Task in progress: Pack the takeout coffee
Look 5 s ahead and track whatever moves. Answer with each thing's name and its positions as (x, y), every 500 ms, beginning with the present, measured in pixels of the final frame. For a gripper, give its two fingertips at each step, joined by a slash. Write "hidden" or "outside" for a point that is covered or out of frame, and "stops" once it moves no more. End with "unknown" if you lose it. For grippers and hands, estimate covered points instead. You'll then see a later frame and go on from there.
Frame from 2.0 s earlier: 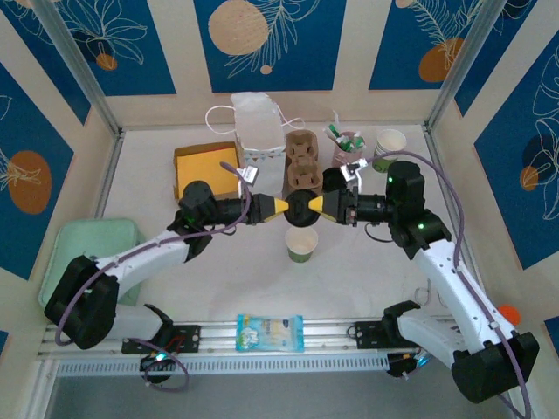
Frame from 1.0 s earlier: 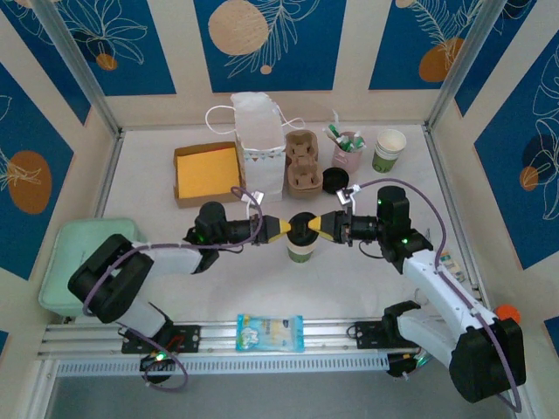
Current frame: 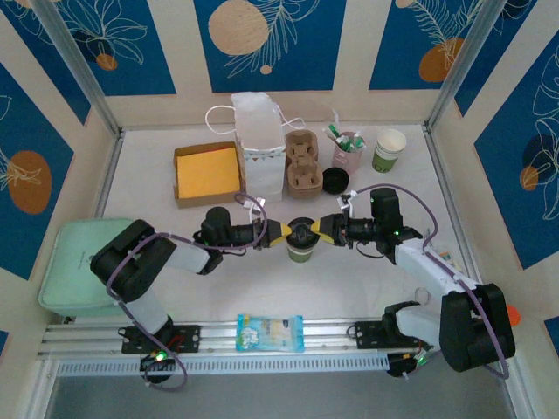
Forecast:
green paper cup: (301, 244) (301, 244) (301, 244) (300, 244) (300, 244) (299, 243) (298, 243) (293, 245) (287, 247) (270, 255) (252, 262)
black plastic cup lid: (302, 233) (302, 237) (302, 237) (301, 238) (301, 238) (300, 238) (302, 241) (315, 256) (329, 272) stops
robot's left gripper: (290, 233)/(291, 231) (288, 236)/(290, 234) (287, 237)/(289, 235) (286, 239)/(288, 237) (284, 240)/(287, 239) (283, 241)/(286, 240) (283, 240)/(287, 239) (282, 241)/(286, 240) (276, 233)/(283, 233) (263, 227)/(272, 226) (255, 228)/(265, 228)
robot's right gripper: (312, 229)/(314, 231) (313, 233)/(316, 236) (312, 234)/(316, 238) (311, 234)/(316, 238) (311, 233)/(316, 238) (309, 232)/(316, 237) (306, 231)/(316, 236) (308, 242)/(319, 247) (312, 240)/(326, 244) (307, 258)/(322, 256) (282, 265)/(297, 257)

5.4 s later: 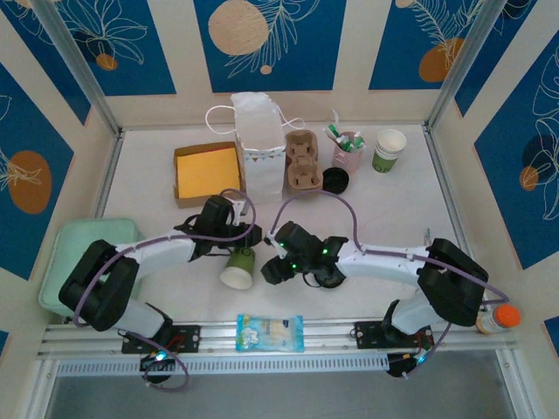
green paper cup: (238, 268) (232, 268) hidden hidden (247, 287) (251, 293) (260, 293) (266, 293) (270, 293) (273, 291) (275, 272)
robot's left gripper: (250, 234)/(260, 234) (247, 234)/(257, 234) (213, 219)/(227, 215) (214, 247)/(226, 242) (215, 249)/(226, 245) (214, 249)/(225, 244) (209, 249)/(220, 244) (207, 249)/(218, 244) (202, 247)/(214, 242) (200, 244)/(211, 239) (198, 240)/(209, 234)
robot's right gripper: (268, 270)/(282, 260) (252, 276)/(267, 261) (234, 277)/(249, 259) (229, 284)/(244, 264) (230, 286)/(250, 263) (226, 290)/(249, 268) (240, 289)/(252, 276) (243, 288)/(254, 275) (248, 285)/(254, 277) (254, 279)/(254, 278) (270, 250)/(270, 250)

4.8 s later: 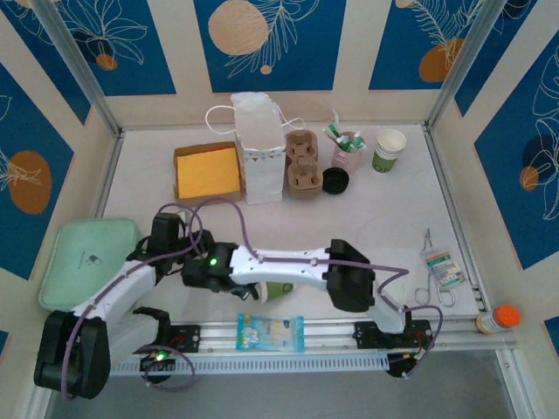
green paper cup: (274, 288) (277, 249) (276, 245) (283, 239) (294, 239) stops
robot's left gripper: (198, 244)/(210, 238) (197, 237)/(208, 232) (197, 237)/(208, 232) stops
robot's right gripper: (257, 270)/(257, 270) (285, 230)/(285, 230) (284, 226)/(286, 226) (290, 228)/(296, 227) (297, 228)/(313, 225) (306, 246)/(324, 239) (316, 273)/(334, 266) (318, 277)/(336, 272) (317, 279)/(335, 274) (315, 283)/(329, 278) (317, 281)/(322, 279)

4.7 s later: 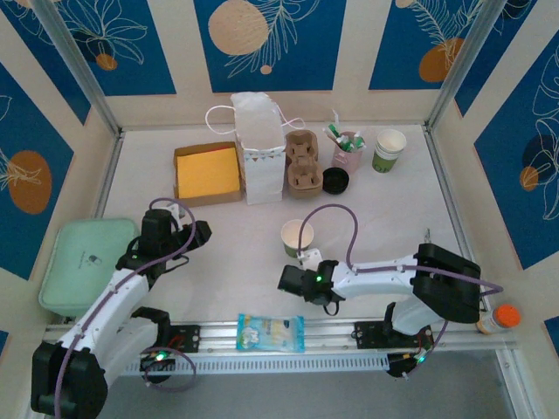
black plastic cup lid: hidden hidden hidden (336, 201) (305, 151) (291, 131) (276, 111) (264, 97) (263, 104) (261, 112) (263, 120)
robot's left gripper: (196, 232)/(207, 227) (196, 233)/(207, 228) (195, 230)/(206, 225) (213, 200)/(220, 194) (218, 166)/(216, 161) (243, 135)/(231, 134) (254, 125)/(242, 125) (258, 121)/(245, 121) (256, 118)/(247, 118) (257, 118)/(249, 118) (259, 120)/(253, 120)
robot's right gripper: (315, 282)/(325, 278) (324, 282)/(327, 280) (327, 268)/(331, 267) (325, 200)/(327, 201) (305, 141)/(305, 141) (279, 93)/(277, 94) (283, 85)/(279, 85) (279, 86)/(275, 87) (274, 94)/(271, 95) (284, 98)/(280, 100) (284, 118)/(281, 120)

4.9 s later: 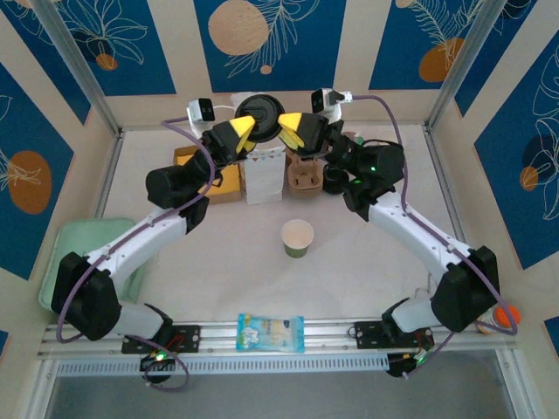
black plastic cup lid: (259, 118) (276, 131) (294, 154) (308, 208) (310, 232) (308, 234) (308, 233) (307, 232) (305, 232) stops
robot's left gripper: (258, 119)/(251, 119) (269, 130)/(256, 129) (264, 158)/(256, 155) (256, 179)/(255, 175) (253, 187)/(254, 183) (252, 190)/(254, 185) (250, 189)/(252, 185) (248, 187)/(250, 183) stops
robot's right gripper: (282, 116)/(278, 118) (287, 126)/(286, 127) (312, 149)/(311, 149) (326, 213)/(325, 213) (323, 228)/(322, 229) (318, 231)/(318, 232) (319, 228)/(319, 229) (317, 226)/(317, 228) (316, 228)/(317, 231) (315, 231)/(316, 234) (314, 233)/(316, 236)

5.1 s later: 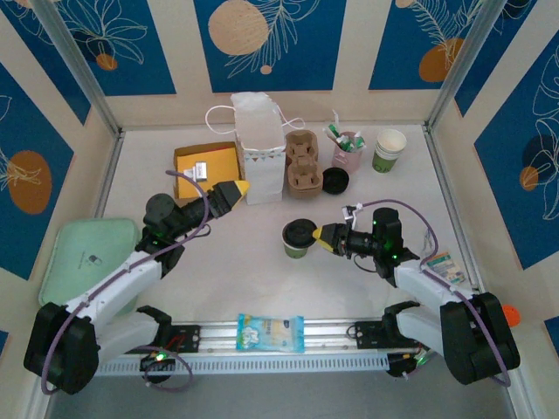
robot's left gripper: (245, 188)/(247, 183) (244, 189)/(247, 184) (243, 189)/(246, 185) (242, 197)/(249, 193) (253, 230)/(269, 226) (268, 236)/(288, 235) (271, 236)/(290, 234) stops
robot's right gripper: (314, 233)/(316, 237) (312, 236)/(314, 239) (310, 238)/(313, 241) (310, 240)/(314, 245) (313, 222)/(323, 228) (306, 226)/(321, 231) (302, 228)/(317, 232) (303, 231)/(316, 234) (303, 231)/(314, 235) stops

